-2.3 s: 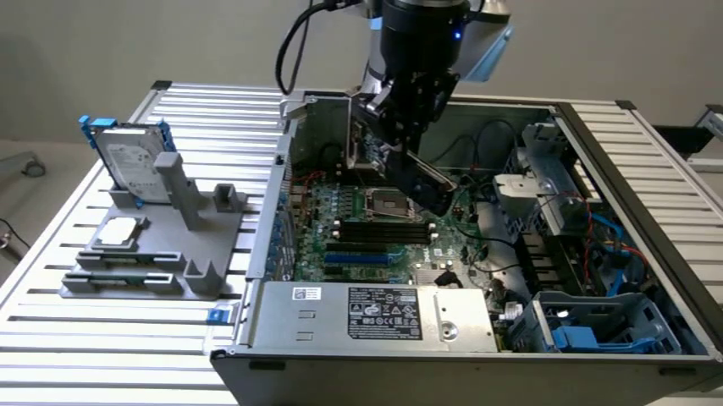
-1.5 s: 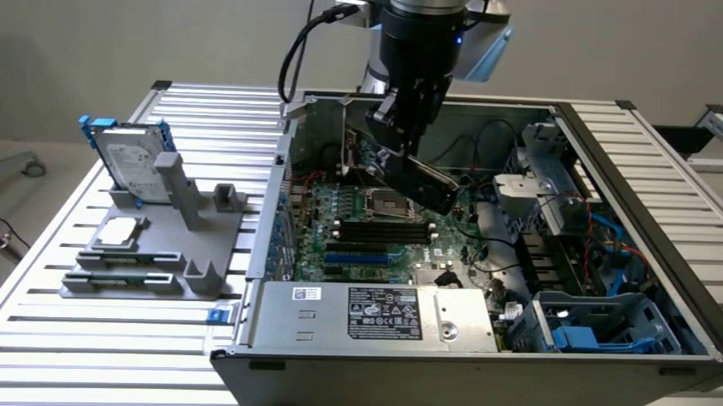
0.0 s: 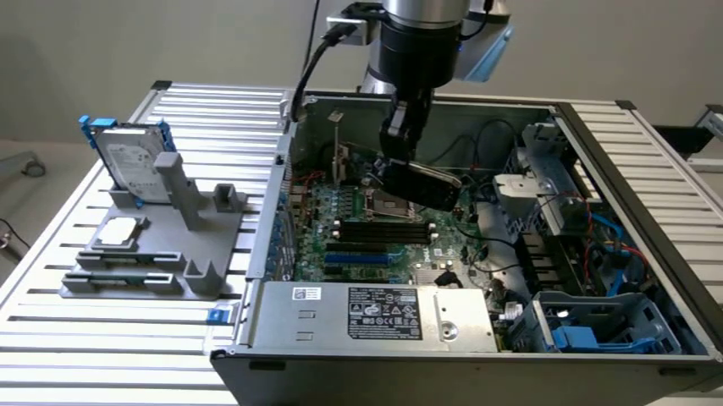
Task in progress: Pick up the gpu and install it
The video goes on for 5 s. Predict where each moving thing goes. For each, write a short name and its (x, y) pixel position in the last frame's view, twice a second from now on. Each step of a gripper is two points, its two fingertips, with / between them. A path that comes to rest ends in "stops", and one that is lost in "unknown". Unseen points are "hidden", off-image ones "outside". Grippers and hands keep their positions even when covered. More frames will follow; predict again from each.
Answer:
graphics card with black cooler: (400, 175) (398, 177) (396, 179) (395, 181) (394, 183) (392, 188) (387, 195) (382, 201) (378, 209) (375, 214) (371, 219)
gripper: (403, 164)/(399, 172) (402, 166)/(400, 175) (402, 168)/(400, 177) (400, 170)/(400, 179) (399, 173)/(399, 182) (397, 178)/(398, 187) (394, 185)/(395, 194) (387, 191)/(388, 200) (384, 198)/(385, 207) (381, 203)/(382, 213) (376, 207)/(377, 217)

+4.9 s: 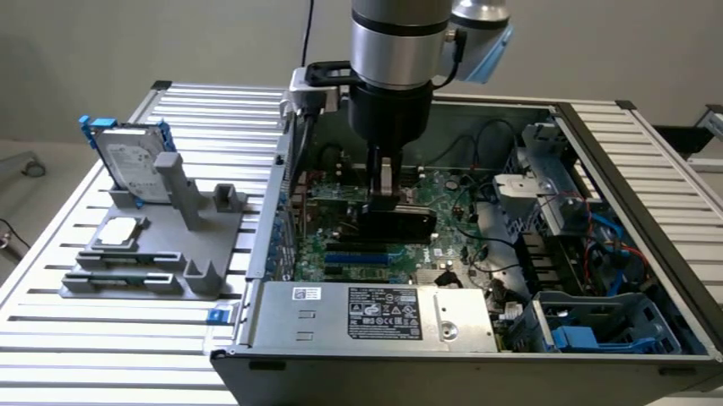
graphics card with black cooler: (372, 219) (369, 221) (366, 222) (365, 224) (364, 225) (362, 227) (361, 229) stops
gripper: (377, 207)/(378, 217) (372, 208)/(372, 218) (370, 209)/(370, 219) (368, 211)/(369, 221) (367, 214)/(368, 224) (366, 216)/(366, 226) (365, 218)/(365, 228) stops

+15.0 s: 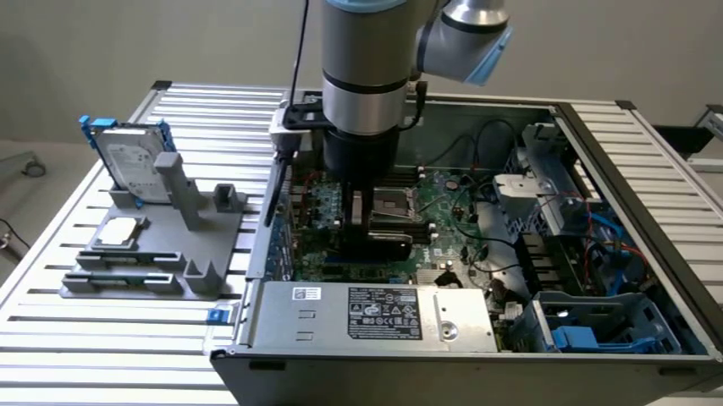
gripper: (356, 224)/(356, 242) (356, 217)/(356, 236) (356, 212)/(356, 228) (356, 219)/(356, 221) (356, 220)/(356, 220) (356, 220)/(356, 220) (356, 221)/(356, 221) (355, 225)/(355, 225) stops

